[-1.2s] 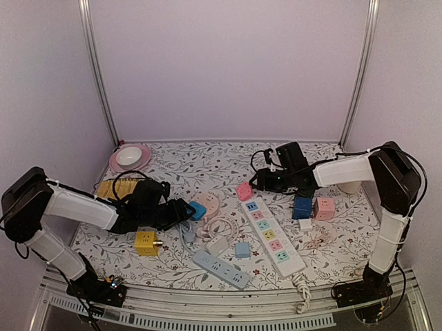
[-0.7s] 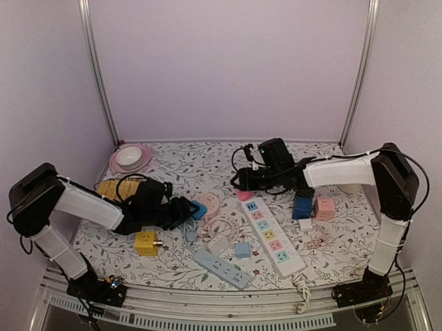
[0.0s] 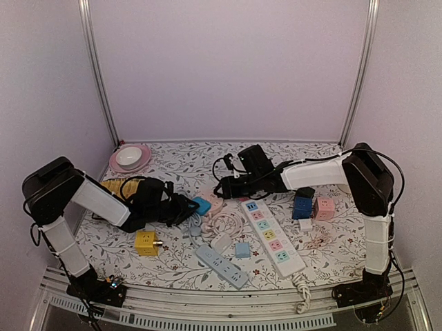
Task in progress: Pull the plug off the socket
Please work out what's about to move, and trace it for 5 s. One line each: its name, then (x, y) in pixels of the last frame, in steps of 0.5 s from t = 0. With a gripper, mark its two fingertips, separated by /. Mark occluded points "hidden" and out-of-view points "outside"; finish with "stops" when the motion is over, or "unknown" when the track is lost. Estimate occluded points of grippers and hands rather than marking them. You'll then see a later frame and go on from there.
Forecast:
blue square plug: (201, 205) (201, 203) (203, 198) (205, 194) (205, 195) (205, 196) (207, 197) (214, 188) (210, 182) (197, 180) (192, 182)
round pink socket: (209, 203) (210, 201) (212, 198) (215, 195) (215, 195) (215, 197) stops
robot's left gripper: (192, 211)/(198, 205) (193, 206)/(198, 201) (196, 204)/(201, 199) (199, 197)/(203, 192) (205, 196)/(207, 193) (206, 200)/(208, 198) (208, 201)/(210, 198) (218, 189)/(219, 186) (210, 190)/(212, 188) (194, 182)/(197, 180) (187, 182)/(197, 179)
robot's right gripper: (214, 193)/(226, 192) (212, 199)/(223, 198) (213, 198)/(225, 197) (216, 197)/(227, 195) (214, 199)/(226, 198) (217, 199)/(230, 198) (221, 196)/(234, 195) (224, 196)/(239, 194) (229, 197)/(243, 195) (243, 186)/(258, 184) (269, 192)/(285, 191)

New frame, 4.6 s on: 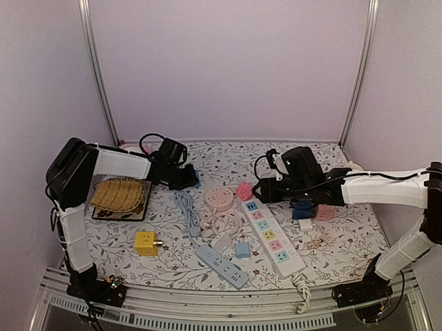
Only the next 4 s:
robot's left gripper: (193, 183)/(197, 181) (183, 181)/(196, 177) (176, 179)/(196, 175) (165, 177)/(187, 174) (130, 173)/(153, 168) (103, 174)/(127, 170) (92, 182)/(116, 178) (92, 180)/(116, 177) (99, 168)/(123, 168)
robot's right gripper: (253, 190)/(268, 189) (274, 196)/(289, 194) (290, 194)/(311, 194) (320, 174)/(343, 181) (338, 170)/(362, 175) (339, 169)/(364, 171) stops

